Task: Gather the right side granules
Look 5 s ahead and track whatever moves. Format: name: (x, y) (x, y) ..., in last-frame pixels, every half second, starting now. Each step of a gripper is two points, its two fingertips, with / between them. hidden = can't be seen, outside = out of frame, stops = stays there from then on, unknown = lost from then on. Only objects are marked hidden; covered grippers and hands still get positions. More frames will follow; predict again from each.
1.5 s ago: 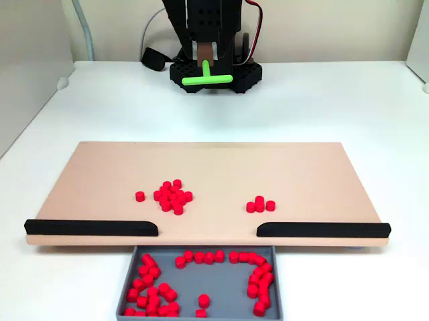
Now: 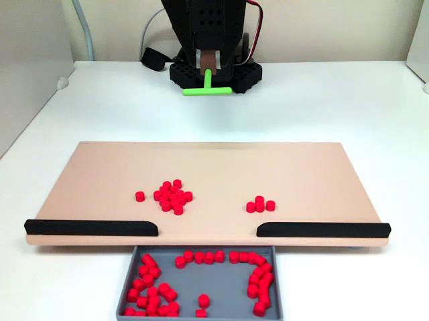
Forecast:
green T-shaped pusher with brown handle: (208, 75) (208, 76) (209, 77) (187, 84) (146, 99) (116, 124) (103, 164) (107, 179) (117, 184) (132, 188) (144, 183)
pile of red granules: (173, 197) (173, 197) (173, 197) (173, 197) (173, 197) (173, 197) (173, 197) (173, 197) (173, 197) (179, 197) (186, 198)
red cylindrical granule: (140, 197) (140, 197) (140, 197) (140, 197) (140, 197) (140, 197) (140, 197) (140, 197) (146, 198) (163, 198) (178, 199)
gripper: (199, 64)/(208, 64) (205, 64)/(214, 65) (205, 66)/(213, 66) (177, 66)/(185, 65) (115, 91)/(122, 88) (91, 122)/(96, 117) (60, 167)/(67, 161) (74, 182)/(79, 176) (86, 189)/(91, 184) (104, 195)/(108, 189) (119, 199)/(123, 192)

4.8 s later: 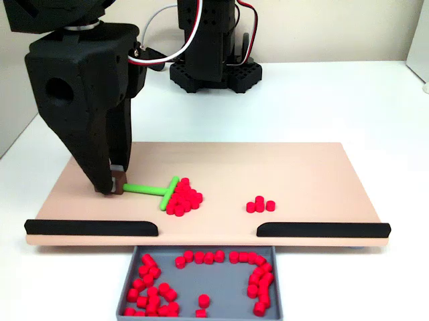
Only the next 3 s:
green T-shaped pusher with brown handle: (142, 190) (147, 172) (151, 153) (156, 135) (178, 116) (200, 97) (218, 82)
pile of red granules: (184, 198) (190, 198) (195, 199) (200, 199) stops
red cylindrical granule: (175, 199) (182, 199) (188, 199) (195, 199) stops
gripper: (113, 198)/(118, 191) (129, 200)/(132, 193) (124, 197)/(128, 190) (120, 136)/(127, 132) (196, 80)/(205, 80) (215, 74)/(224, 74) (208, 74)/(217, 74)

